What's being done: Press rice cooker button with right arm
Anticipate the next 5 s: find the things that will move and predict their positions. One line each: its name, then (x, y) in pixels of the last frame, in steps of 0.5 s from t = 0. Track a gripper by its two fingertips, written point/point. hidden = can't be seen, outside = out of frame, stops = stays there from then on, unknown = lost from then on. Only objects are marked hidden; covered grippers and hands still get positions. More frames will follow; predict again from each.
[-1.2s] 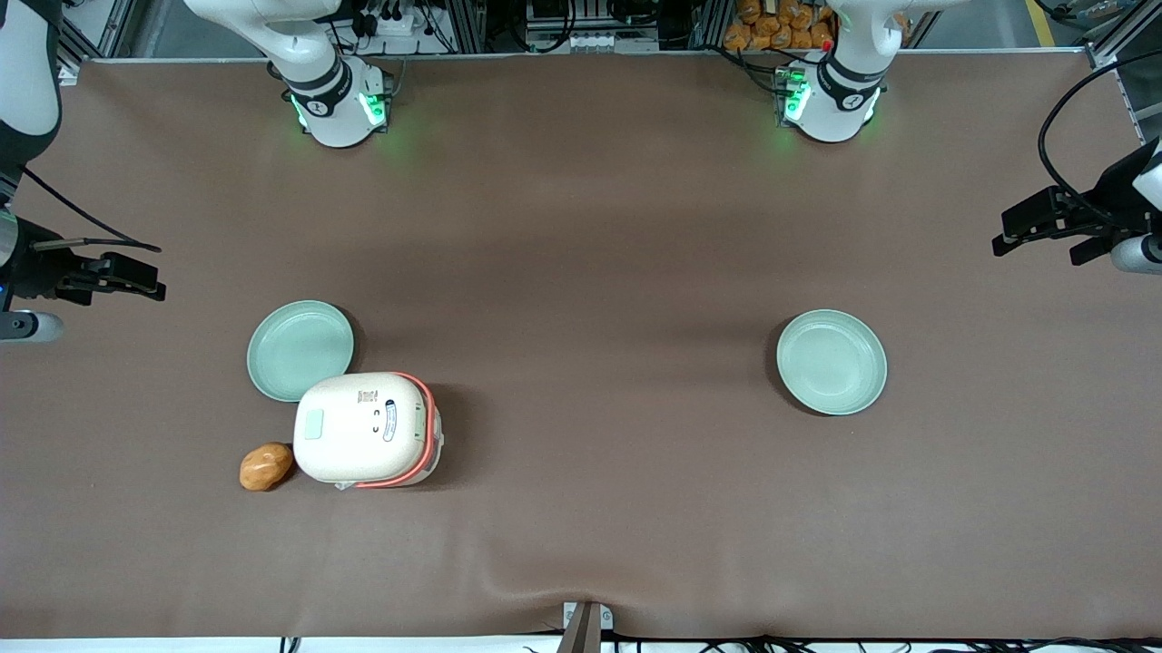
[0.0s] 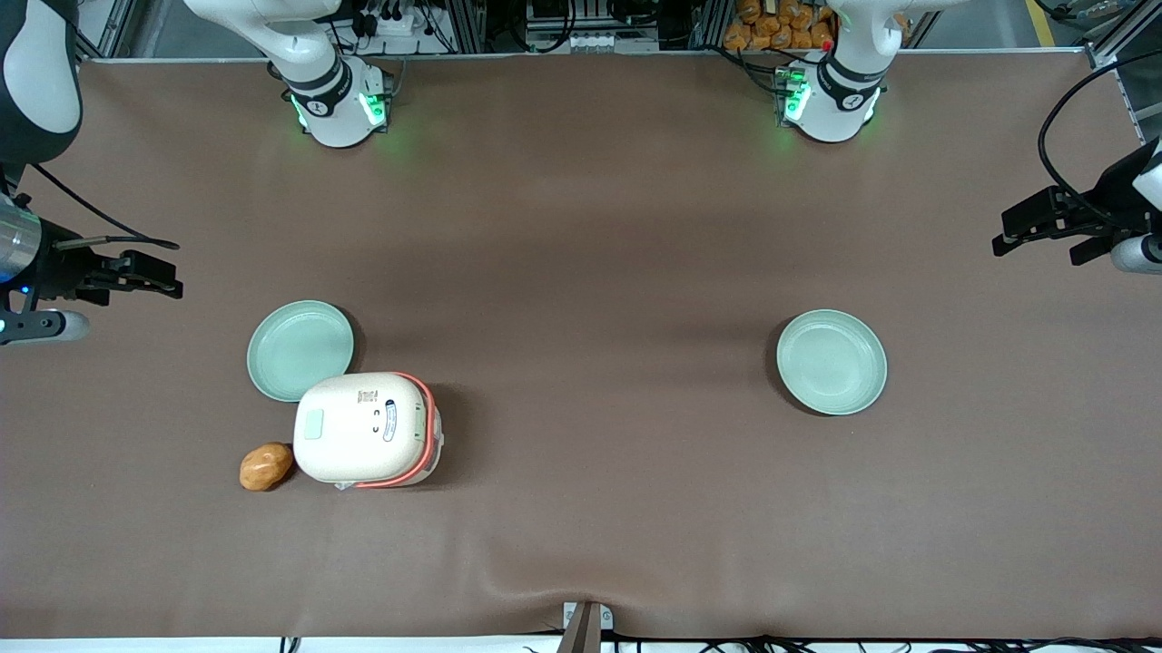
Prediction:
white rice cooker lid: (361, 426) (361, 426) (361, 426) (361, 426) (361, 426) (361, 426) (361, 426) (361, 426) (356, 423) (383, 411) (387, 410)
gripper: (113, 299)/(180, 292) (132, 316)/(199, 306) (232, 387)/(264, 380) (296, 416)/(296, 415) (310, 416)/(311, 416) (314, 420)/(314, 419) (316, 422)/(316, 422) (317, 423)/(318, 422) (297, 412)/(305, 411) (226, 369)/(279, 358) (155, 318)/(219, 309)

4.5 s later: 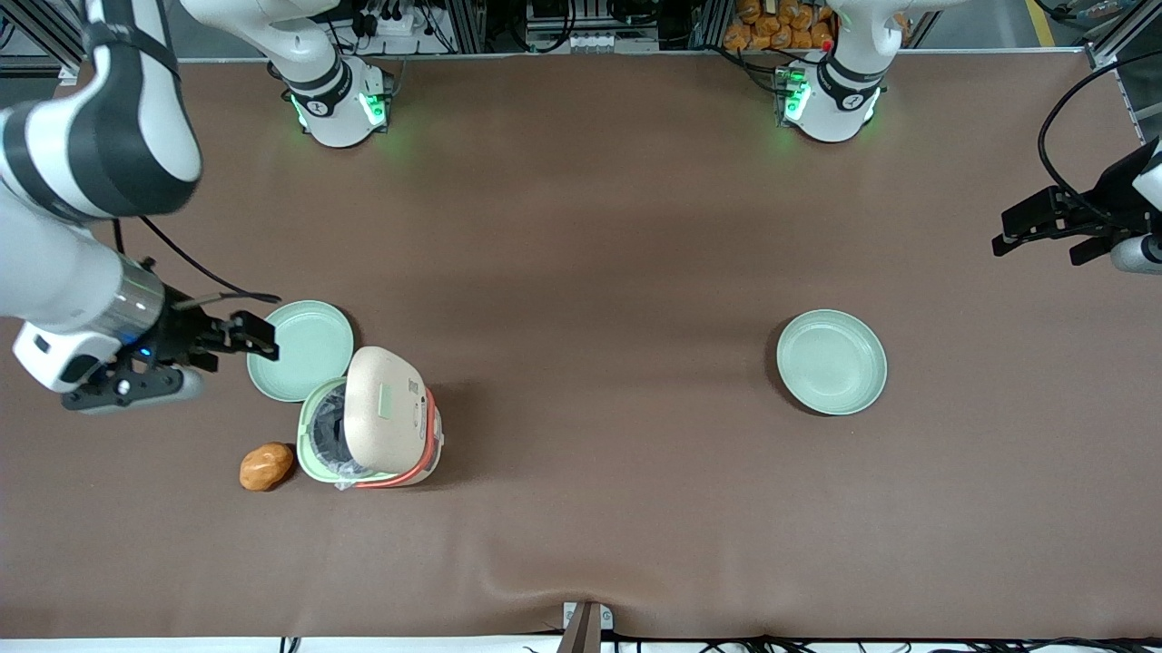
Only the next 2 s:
gripper: (220, 364)/(275, 354) (149, 312)/(213, 304) (96, 270)/(166, 268) (107, 283)/(174, 281) (110, 281)/(175, 279)

